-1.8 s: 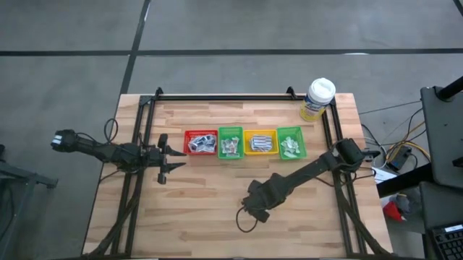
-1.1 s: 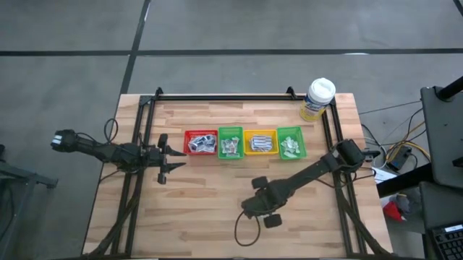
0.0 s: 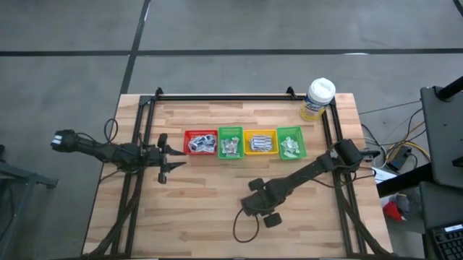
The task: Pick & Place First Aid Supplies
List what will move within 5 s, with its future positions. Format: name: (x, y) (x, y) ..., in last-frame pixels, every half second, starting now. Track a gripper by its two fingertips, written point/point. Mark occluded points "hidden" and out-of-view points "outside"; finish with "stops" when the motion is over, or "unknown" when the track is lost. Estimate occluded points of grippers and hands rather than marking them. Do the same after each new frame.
robot's right gripper: (261, 209)/(259, 205) (262, 209)/(261, 207) (260, 205)/(260, 205) (242, 188)/(242, 188) (225, 148)/(225, 148) (229, 130)/(229, 130) (228, 137)/(228, 137) (231, 143)/(231, 143) (232, 146)/(232, 146) (231, 146)/(233, 145) (225, 141)/(227, 139)

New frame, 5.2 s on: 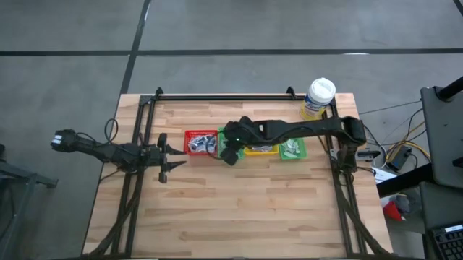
robot's left gripper: (188, 155)/(188, 163) (188, 155)/(188, 162) (187, 153)/(187, 161) (186, 153)/(187, 160) (186, 153)/(187, 160) (184, 150)/(185, 157) stops
robot's right gripper: (224, 142)/(226, 139) (243, 148)/(244, 146) (264, 157)/(265, 154) (281, 150)/(282, 147) (284, 156)/(284, 153) (294, 152)/(294, 149) (296, 160)/(296, 158) stops

